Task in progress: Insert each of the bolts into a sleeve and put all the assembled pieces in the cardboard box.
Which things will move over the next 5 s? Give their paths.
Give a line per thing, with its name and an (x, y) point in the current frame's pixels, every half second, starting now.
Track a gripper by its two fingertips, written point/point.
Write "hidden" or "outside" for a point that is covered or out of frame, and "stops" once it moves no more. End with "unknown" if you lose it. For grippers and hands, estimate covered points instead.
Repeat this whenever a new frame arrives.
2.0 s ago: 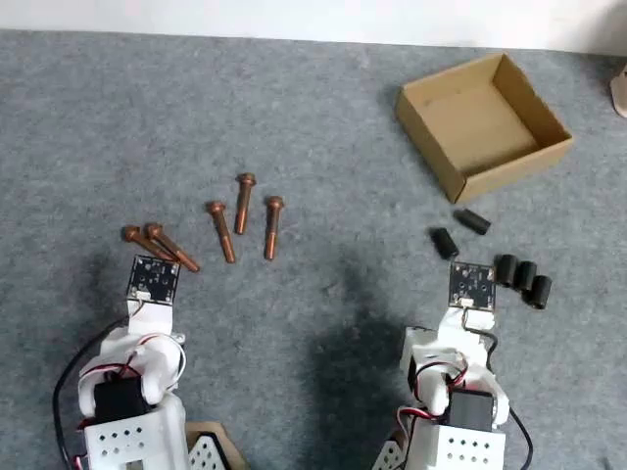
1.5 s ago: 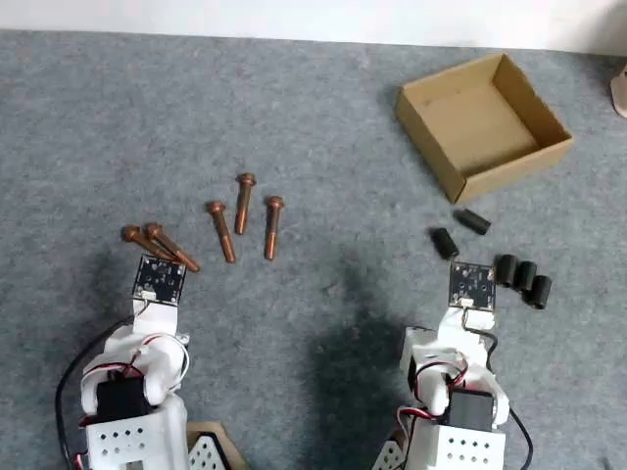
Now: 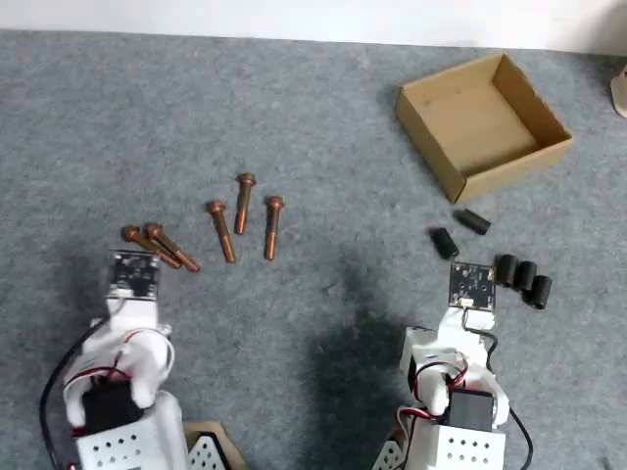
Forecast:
copper bolt: (172, 247) (172, 247) (172, 247) (172, 247) (167, 240) (142, 215) (137, 214) (154, 224) (168, 232) stops
copper bolt: (151, 247) (151, 247) (151, 247) (151, 247) (149, 250) (142, 264) stops
left gripper: (131, 328)/(140, 328) (122, 306)/(134, 304) (113, 284)/(129, 279) (107, 263)/(128, 254) (115, 248)/(144, 231) (118, 240)/(145, 220) (118, 241)/(144, 220) (139, 239)/(170, 218) (156, 240)/(184, 216) (151, 251)/(157, 216) (152, 252)/(144, 220)

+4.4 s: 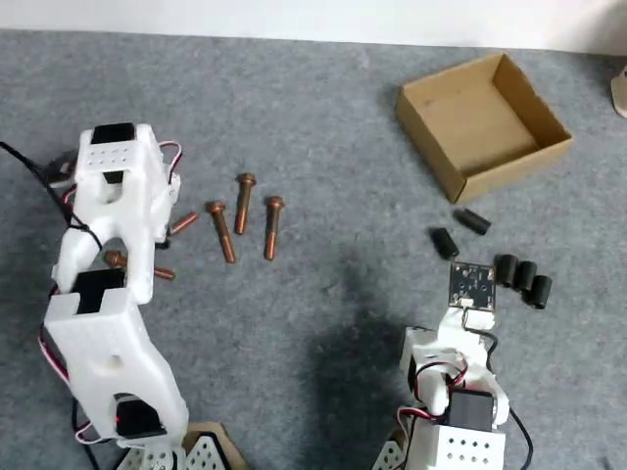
copper bolt: (168, 232) (168, 232) (168, 232) (173, 252) (187, 255) (204, 279) (190, 282) (169, 275) (165, 275) (169, 272) (174, 263)
copper bolt: (140, 266) (140, 266) (140, 266) (138, 277) (133, 285) stops
left gripper: (151, 251)/(160, 215) (151, 253)/(144, 219) (159, 249)/(145, 223) (159, 264)/(153, 251) (168, 262)/(168, 248) (181, 275)/(189, 261) (171, 269)/(183, 260) (154, 257)/(166, 251) (151, 256)/(164, 250) (154, 253)/(168, 248) (158, 240)/(173, 236)
right gripper: (452, 345)/(459, 346) (452, 345)/(459, 346) (452, 345)/(459, 346) (452, 345)/(459, 346) (450, 337)/(458, 339) (451, 331)/(463, 334) (491, 280)/(515, 287) (497, 264)/(526, 274) (494, 269)/(522, 276) (493, 270)/(519, 275) (496, 258)/(518, 263)

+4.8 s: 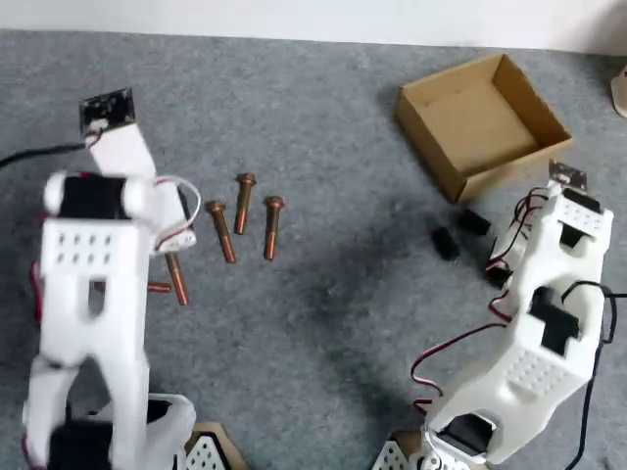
copper bolt: (173, 267) (174, 258) (177, 242) (188, 222) (221, 212) (274, 212) (299, 212) (311, 220) (314, 228) (319, 242) (323, 256)
black sleeve: (507, 272) hidden hidden hidden (372, 243) (341, 248) (328, 258) (327, 259) (326, 261) stops
left gripper: (160, 247)/(174, 243) (155, 231)/(170, 226) (157, 220)/(174, 217) (167, 204)/(184, 200) (200, 196)/(218, 191) (256, 195)/(274, 194) (284, 195)/(303, 195) (294, 203)/(314, 203) (291, 213)/(321, 216) (282, 230)/(333, 243) (273, 248)/(346, 269)
right gripper: (496, 270)/(518, 275) (496, 241)/(517, 245) (462, 215)/(484, 217) (407, 235)/(431, 236) (360, 245)/(384, 242) (330, 250)/(352, 243) (316, 261)/(339, 253) (315, 262)/(338, 254) stops

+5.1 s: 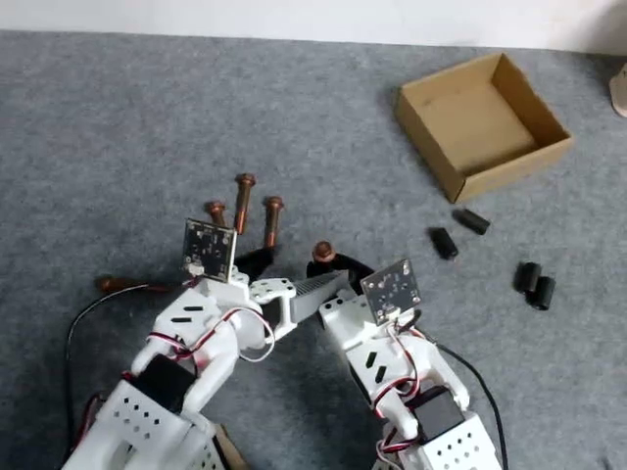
copper bolt: (324, 258) (342, 250) (361, 244) (388, 246) (409, 229) (431, 169) (444, 132) hidden (463, 144) hidden hidden
black sleeve: (323, 264) (341, 258) (360, 253) (387, 257) (409, 240) hidden hidden hidden hidden hidden hidden
left gripper: (271, 252)/(349, 274) (229, 251)/(311, 258) (194, 255)/(271, 250) (186, 277)/(223, 273) (182, 290)/(194, 286) stops
right gripper: (312, 265)/(335, 258) (329, 257)/(352, 251) (348, 250)/(372, 247) (375, 254)/(398, 250) (398, 238)/(420, 235) (425, 176)/(447, 173) (448, 141)/(470, 136) (459, 147)/(481, 142) (461, 157)/(485, 153) (472, 161)/(497, 160) (482, 165)/(509, 167)

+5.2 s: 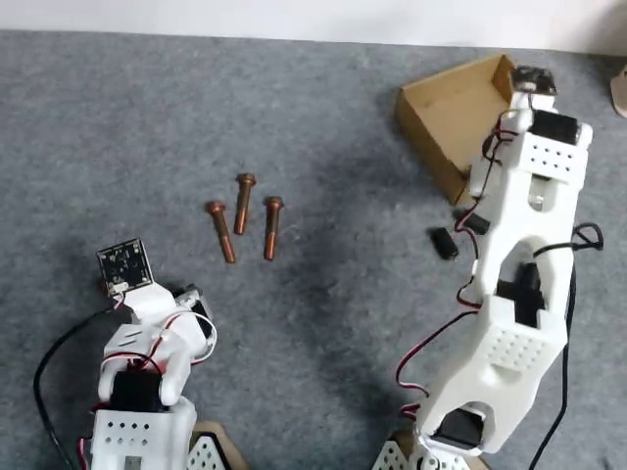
black sleeve: (444, 243) (444, 243) (444, 243) (444, 243) (444, 243) (441, 246) (441, 246) (441, 246) (431, 260) (429, 265) (429, 265)
right gripper: (486, 166)/(513, 169) (484, 205)/(507, 192) (480, 219)/(501, 203) (464, 227)/(482, 208) (464, 233)/(477, 209) (457, 238)/(480, 212) (455, 239)/(479, 212) (444, 235)/(467, 208) (450, 237)/(469, 212) (455, 235)/(470, 215) (457, 231)/(472, 216)

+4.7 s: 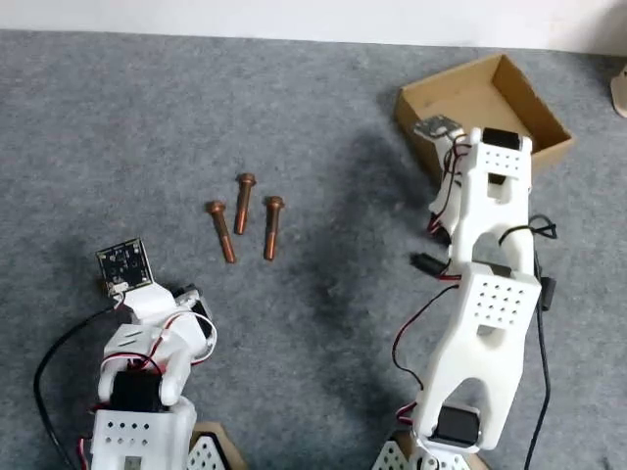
copper bolt: (221, 231) (221, 231) (221, 231) (221, 231) (221, 231) (221, 231) (221, 231) (221, 231) (221, 231) (217, 240) (248, 217)
black sleeve: hidden hidden hidden hidden hidden hidden hidden hidden hidden (377, 283) (365, 286)
left gripper: (182, 290)/(194, 286) (183, 289)/(195, 286) (184, 289)/(197, 286) (184, 286)/(196, 283) (182, 286)/(194, 283) (182, 282)/(197, 278) (190, 250)/(210, 244) (206, 217)/(229, 209) (207, 221)/(228, 214) (205, 227)/(219, 221) (234, 200)/(248, 194)
right gripper: (458, 233)/(471, 215) (456, 230)/(472, 216) (454, 227)/(473, 217) (446, 238)/(466, 231) (421, 261)/(442, 256) (398, 269)/(420, 264) (392, 273)/(413, 268) (390, 274)/(411, 269) (390, 276)/(411, 271) (370, 285)/(393, 278) (354, 289)/(376, 281)

